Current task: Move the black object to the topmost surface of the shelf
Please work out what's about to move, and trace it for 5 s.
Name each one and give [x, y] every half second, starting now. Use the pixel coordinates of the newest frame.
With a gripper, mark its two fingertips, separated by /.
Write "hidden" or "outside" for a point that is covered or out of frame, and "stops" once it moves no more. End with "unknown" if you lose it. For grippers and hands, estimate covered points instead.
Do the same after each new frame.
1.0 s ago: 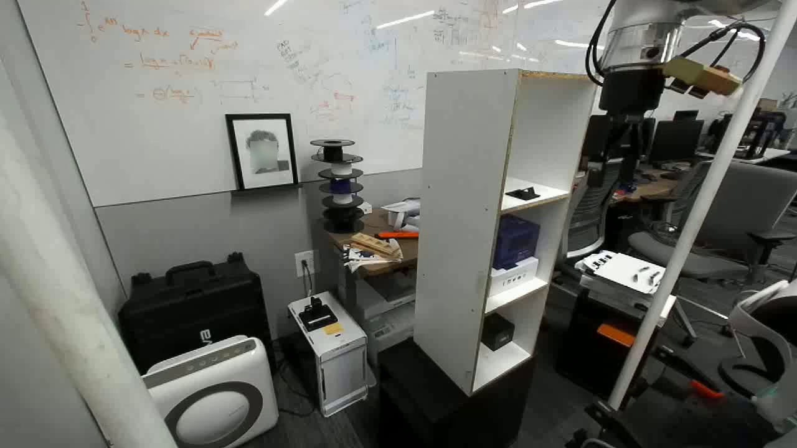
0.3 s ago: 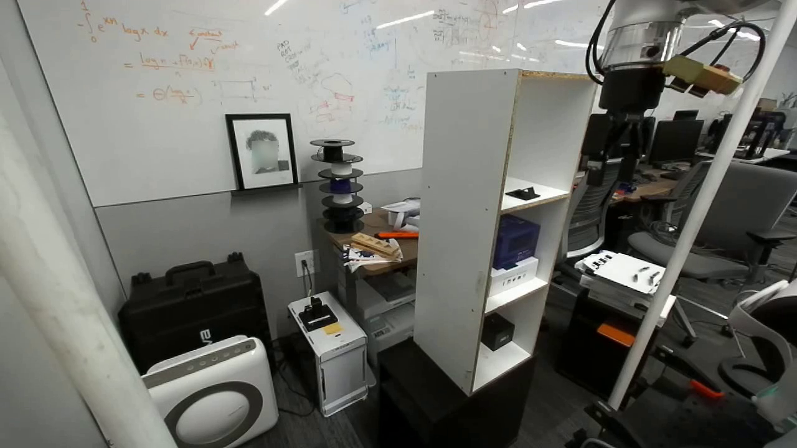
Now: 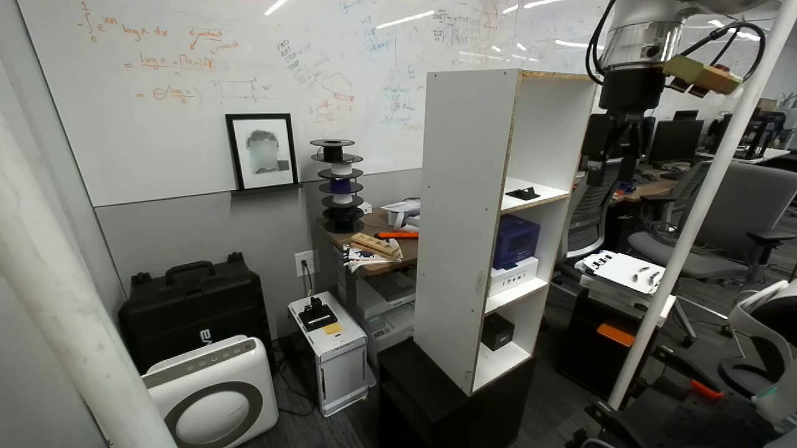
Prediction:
black plastic bracket: [523, 193] [523, 193] [523, 193] [523, 193] [523, 193] [523, 193] [523, 193] [522, 194] [531, 189] [565, 171] [601, 101]
gripper: [624, 181]/[596, 186] [618, 179]/[591, 183] [615, 177]/[594, 179] [597, 181]/[574, 185] [573, 174]/[550, 182] [546, 180]/[523, 188] [536, 187]/[522, 191] [527, 190]/[519, 191] [535, 194]/[527, 195] [577, 180]/[568, 181] [618, 97]/[607, 96]

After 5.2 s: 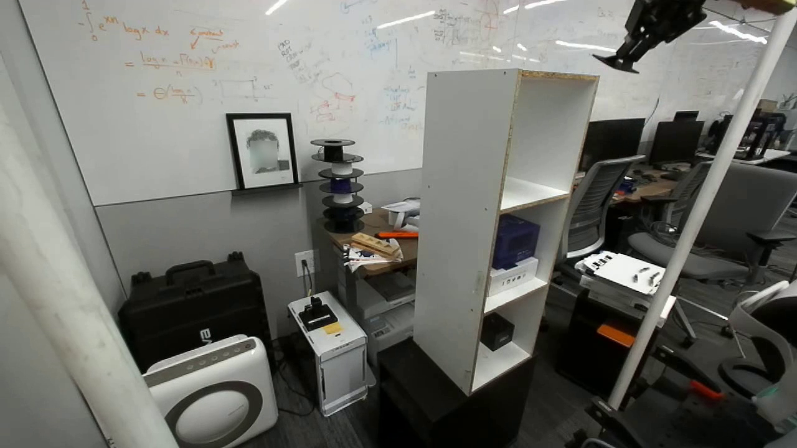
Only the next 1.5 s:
black plastic bracket: [616, 62] [605, 31] [571, 50] [554, 66]
gripper: [631, 57]/[620, 56] [620, 23]/[608, 20] [577, 50]/[566, 47] [565, 57]/[547, 53]

